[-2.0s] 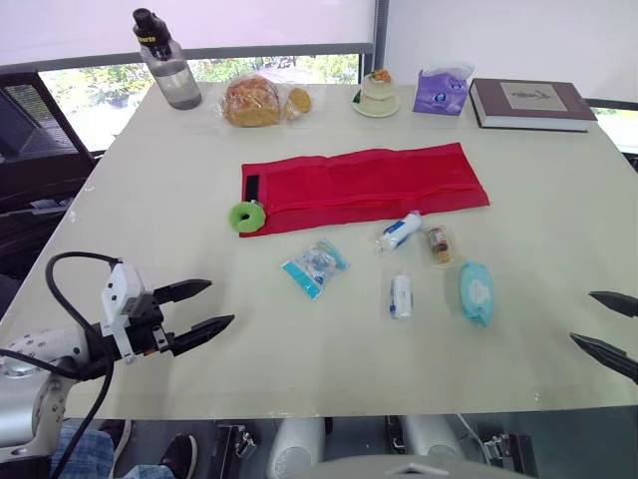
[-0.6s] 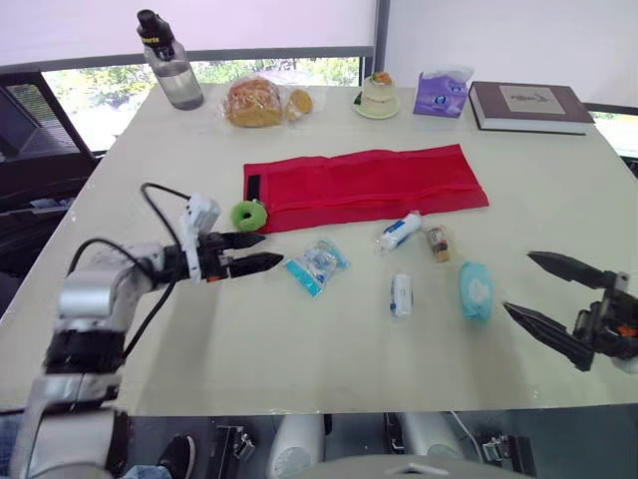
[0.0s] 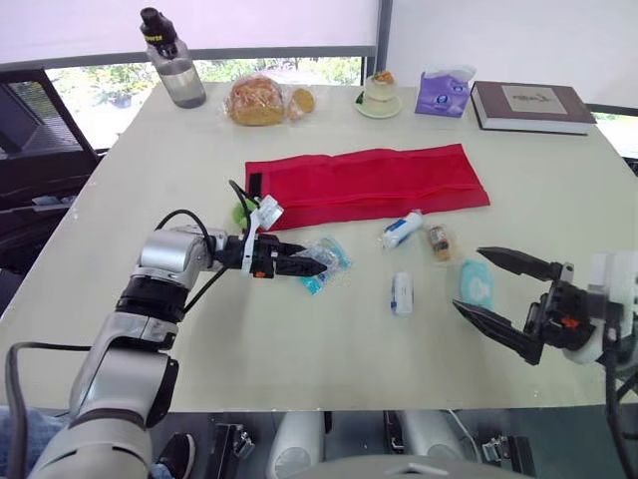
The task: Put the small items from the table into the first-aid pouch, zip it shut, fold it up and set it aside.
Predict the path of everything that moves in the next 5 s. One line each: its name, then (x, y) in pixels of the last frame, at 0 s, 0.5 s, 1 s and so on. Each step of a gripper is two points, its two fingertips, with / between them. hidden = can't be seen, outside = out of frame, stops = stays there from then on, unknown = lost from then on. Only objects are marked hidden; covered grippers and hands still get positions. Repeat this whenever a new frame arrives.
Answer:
clear and blue plastic packet: (320, 265) (321, 266) (344, 234) (360, 213) (363, 213) (365, 213) (380, 224) (381, 228) stops
left gripper: (306, 249)/(327, 268) (313, 262)/(321, 270) (339, 239)/(340, 242) (356, 219)/(357, 222) (359, 219)/(360, 222) (362, 219)/(363, 222) (290, 203)/(315, 217) (256, 191)/(286, 216) (251, 176)/(283, 206) (249, 169)/(276, 199) (259, 175)/(272, 191)
right gripper: (477, 249)/(453, 301) (467, 242)/(443, 294) (437, 225)/(407, 253) (410, 214)/(383, 225) (393, 213)/(378, 220) (376, 212)/(373, 215) (390, 221)/(387, 224) (392, 226)/(389, 229) stops

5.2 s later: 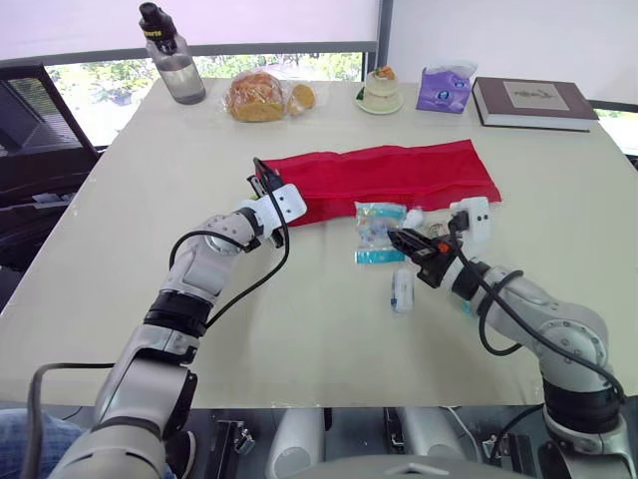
red first-aid pouch: (376, 184) (393, 188) (399, 185) (405, 183) (407, 177) (408, 179) (409, 186) stops
clear and blue plastic packet: (380, 233) (371, 249) (362, 243) (353, 238) (351, 222) (351, 214) stops
left gripper: (265, 180)/(272, 187) (284, 190)/(290, 195) (295, 191)/(301, 195) (305, 192)/(311, 195) (306, 187)/(312, 192) (311, 193)/(317, 197) (321, 206)/(327, 211) (329, 214)/(334, 218) (335, 214)/(338, 217) (338, 215)/(341, 218) (340, 217)/(343, 220)
right gripper: (390, 231)/(387, 234) (379, 242)/(377, 245) (368, 235)/(366, 238) (358, 228)/(356, 231) (355, 213)/(353, 216) (358, 207)/(356, 210) (364, 207)/(362, 211) (366, 210)/(364, 214) (362, 216)/(360, 220) (361, 220)/(359, 224) (362, 217)/(357, 235)

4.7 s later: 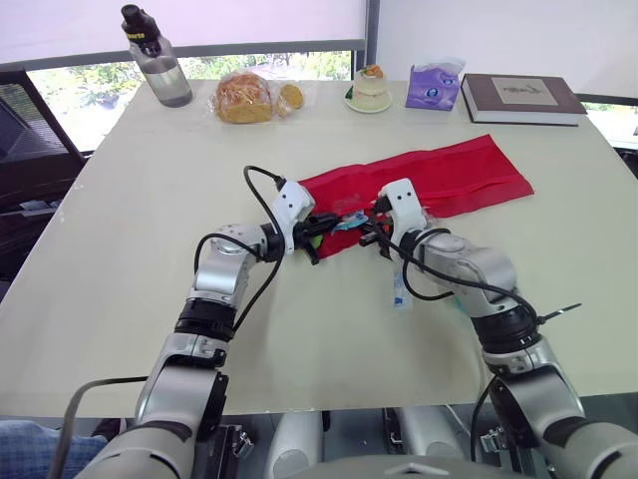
red first-aid pouch: (408, 190) (408, 190) (407, 190) (405, 189) (401, 188) (397, 187) (395, 186) (397, 184) (400, 184) (396, 188) (384, 190)
clear and blue plastic packet: (348, 212) (349, 213) (349, 212) (346, 211) (340, 209) (334, 207) (330, 207) (331, 206) (333, 206) (326, 211) (319, 214)
right gripper: (362, 222)/(360, 226) (363, 215)/(356, 241) (366, 217)/(353, 238) (365, 217)/(351, 233) (357, 213)/(348, 224) (349, 209)/(345, 215) (348, 208)/(346, 212) (353, 212)/(351, 216) (344, 223)/(341, 227) (344, 218)/(342, 222) (338, 218)/(336, 222)

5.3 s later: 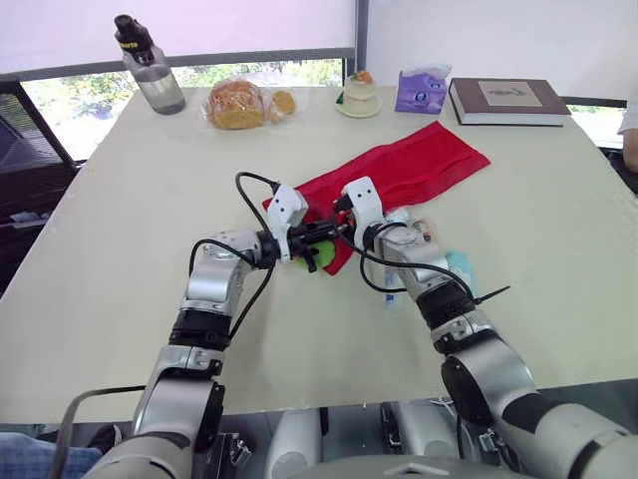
red first-aid pouch: (377, 191) (377, 192) (373, 191) (347, 192) (333, 188) (339, 187) (345, 185) (345, 184) (342, 184) stops
clear and blue plastic packet: (314, 216) (318, 218) (314, 219) (271, 212) (253, 202) hidden hidden hidden hidden hidden hidden
white bandage roll with blue label: (391, 222) (394, 224) hidden (391, 226) (394, 226) (399, 227) (405, 227) stops
wrapped brown bandage roll: (425, 237) (425, 237) (425, 237) (425, 237) (427, 237) (433, 239) (438, 240) stops
left gripper: (338, 226)/(341, 230) (344, 230)/(347, 234) (330, 231)/(333, 235) (276, 222)/(279, 225) (254, 211)/(257, 215) (275, 184)/(303, 208) (307, 171)/(338, 201) (307, 162)/(337, 197) (299, 162)/(328, 195) (295, 165)/(324, 197) (294, 168)/(323, 197)
right gripper: (334, 218)/(332, 222) (337, 222)/(335, 226) (351, 227)/(348, 229) (435, 220)/(424, 231) (480, 218)/(452, 255) (477, 208)/(445, 243) (475, 198)/(439, 232) (477, 196)/(440, 230) (512, 194)/(479, 232) (572, 196)/(547, 241) (632, 202)/(618, 253)

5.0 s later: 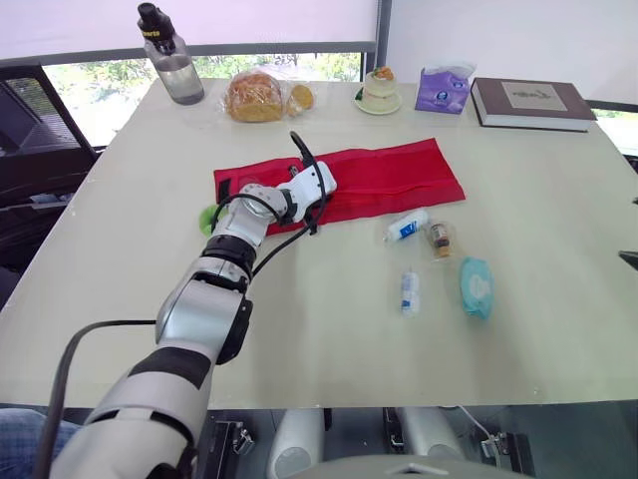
red first-aid pouch: (339, 187) (341, 187) (344, 187) (346, 188) (347, 189) (347, 189) (353, 191) (369, 197) (385, 204) stops
white bandage roll with blue label: (407, 227) (407, 227) (407, 227) (407, 227) (405, 226) (404, 224) (408, 214) (413, 204) (406, 211) (397, 213) (396, 212)
left gripper: (294, 168)/(323, 197) (306, 177)/(327, 198) (318, 186)/(332, 199) (330, 195)/(336, 200) (332, 197)/(338, 201) (336, 198)/(341, 201) (345, 200)/(349, 203) (365, 204)/(368, 207) (383, 207)/(386, 210) stops
right gripper: (632, 202)/(618, 253) (568, 195)/(560, 245) (503, 188)/(501, 237) (439, 181)/(443, 229) (410, 198)/(414, 236) (414, 205)/(414, 228) (424, 205)/(421, 216) (424, 201)/(421, 210) (407, 208)/(404, 215) (400, 211)/(396, 218) (418, 217)/(413, 224)

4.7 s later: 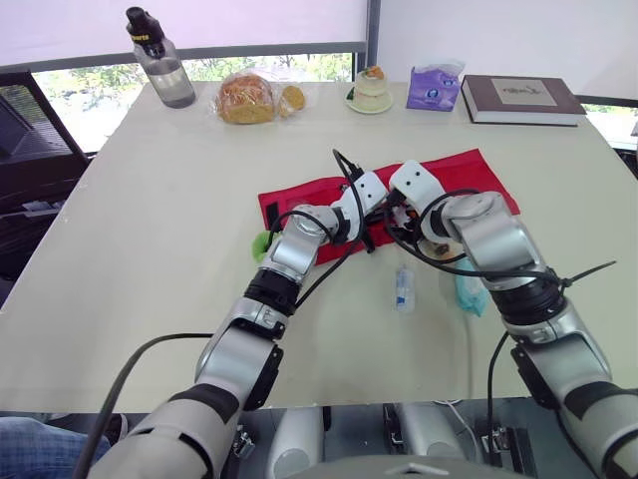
red first-aid pouch: (388, 207) (385, 206) (383, 206) (382, 206) (382, 206) (381, 205) (379, 204) (379, 204) (366, 201) stops
white bandage roll with blue label: (397, 212) (396, 213) (394, 213) (390, 205) (386, 197) (385, 194) (383, 191) (381, 191) (370, 189) stops
left gripper: (386, 210)/(389, 213) (386, 210)/(389, 213) (385, 211)/(388, 214) (382, 210)/(385, 213) (380, 209)/(383, 212) (378, 207)/(381, 210) (377, 206)/(380, 209) (374, 207)/(377, 210) (360, 205)/(362, 208) stops
right gripper: (405, 211)/(396, 222) (427, 222)/(424, 226) (412, 220)/(409, 224) (400, 213)/(397, 217) (389, 207)/(386, 210) (386, 206)/(383, 209) (383, 206)/(380, 209) (409, 207)/(407, 210) (564, 217)/(558, 268) outside (537, 242)/(544, 300)

